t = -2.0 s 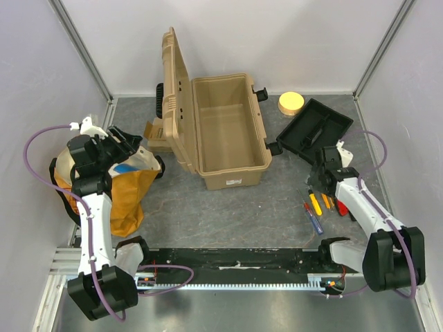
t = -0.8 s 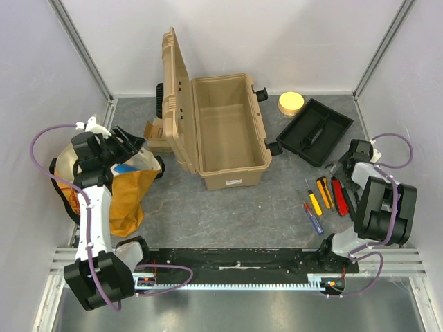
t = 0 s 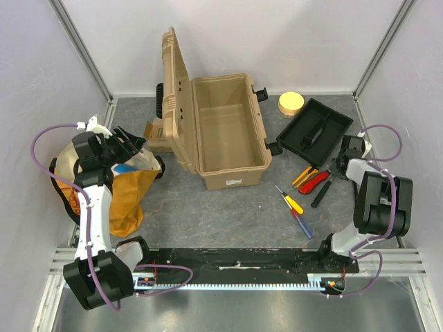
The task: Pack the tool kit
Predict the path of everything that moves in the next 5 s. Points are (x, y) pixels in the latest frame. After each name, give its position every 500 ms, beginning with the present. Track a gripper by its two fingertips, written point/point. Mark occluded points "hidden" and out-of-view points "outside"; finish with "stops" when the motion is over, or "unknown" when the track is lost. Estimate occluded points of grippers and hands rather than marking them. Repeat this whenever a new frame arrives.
claw hammer with black grip: (327, 185) (324, 168) (292, 137) (238, 134) (218, 144) stops
blue and red screwdriver: (298, 218) (286, 226) (283, 228) stops
yellow screwdriver: (290, 201) (280, 209) stops
robot's right gripper: (336, 174)/(336, 174) (342, 160)/(342, 160) (296, 119)/(296, 119) (236, 113)/(237, 113) (219, 134)/(219, 134) (214, 126)/(222, 127) (274, 82)/(288, 87) (335, 150)/(352, 160) (351, 178)/(366, 187) (354, 181)/(366, 189) (349, 184)/(362, 193)

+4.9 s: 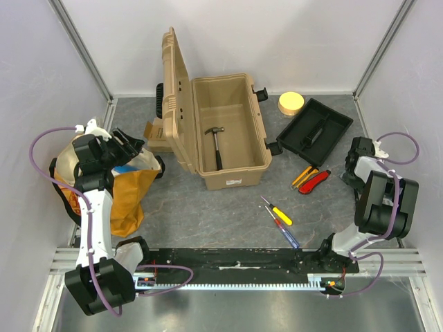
black mallet: (356, 196) (348, 194) (341, 178) (321, 129) (257, 130) (241, 143) (239, 151) stops
robot's right gripper: (350, 184)/(362, 193) (347, 182)/(351, 186) (349, 176)/(349, 176) (337, 111)/(337, 111) (251, 117)/(251, 117) (242, 135)/(242, 135) (236, 148)/(245, 146) (241, 109)/(257, 108) (308, 101)/(326, 108) (310, 124)/(324, 130) (309, 133)/(315, 136)

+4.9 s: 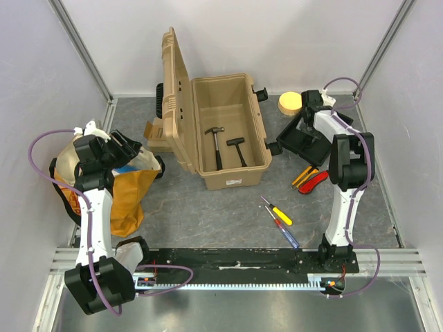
black tool tray: (315, 132) (320, 122) (334, 92) (264, 86) (231, 113) (229, 122) (229, 129) (229, 130) (229, 130) (230, 129) (230, 133)
robot's right gripper: (307, 131)/(318, 137) (311, 133)/(316, 135) (327, 98)/(333, 101) (262, 92)/(269, 92) (228, 119)/(235, 118) (228, 129)/(235, 128) (227, 133)/(233, 132) (227, 134)/(233, 134) (227, 135)/(233, 134) (228, 133)/(235, 132) (229, 137)/(235, 136)

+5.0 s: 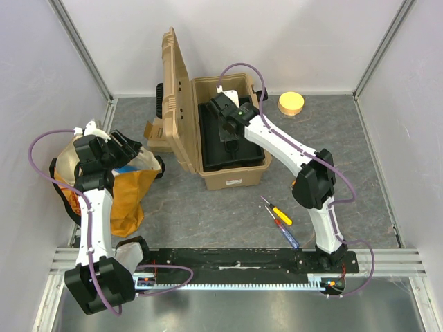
robot's right gripper: (229, 137)/(235, 136) (228, 135)/(234, 134) (228, 136)/(234, 135) (227, 141)/(233, 140) (227, 141)/(233, 140) (224, 136)/(236, 135) (245, 130)/(263, 128) (275, 175)/(293, 173) (278, 215)/(287, 214) (274, 225)/(283, 225) (274, 222)/(274, 222)

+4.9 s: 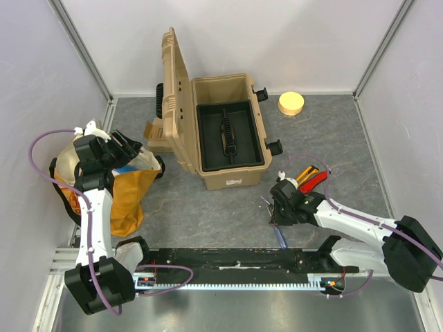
blue and red screwdriver: (277, 228) (272, 196) (268, 164) (259, 142) (247, 139) stops
yellow screwdriver: (278, 211) (278, 211) (278, 211) (278, 211) (278, 211) (278, 211) (278, 211) (278, 211) (279, 210) (283, 207) (287, 176)
robot's right gripper: (273, 223)/(275, 223) (277, 202)/(277, 202) (292, 166)/(292, 166) (250, 131)/(250, 131) (245, 131)/(249, 131) (248, 128)/(260, 128) (277, 158)/(302, 158) (273, 198)/(296, 197) (271, 212)/(288, 212) (277, 209)/(277, 209) (294, 169)/(294, 169)

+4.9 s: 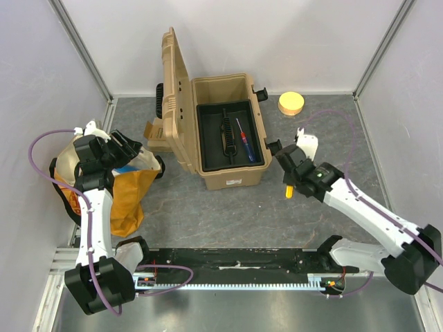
yellow screwdriver: (291, 179) (260, 152) (241, 139) (240, 146) stops
red utility knife: hidden hidden (314, 182) (314, 182) (314, 182) (314, 182) (314, 182) (314, 180) (315, 154) (261, 136) (224, 138)
robot's right gripper: (292, 176)/(292, 176) (264, 135)/(264, 135) (240, 136)/(240, 136) (237, 133)/(245, 132) (292, 125)/(305, 128) (320, 166)/(330, 172) (315, 177)/(324, 183) (313, 176)/(318, 180) (319, 161)/(321, 163) (261, 125)/(264, 126) (213, 135)/(216, 135)

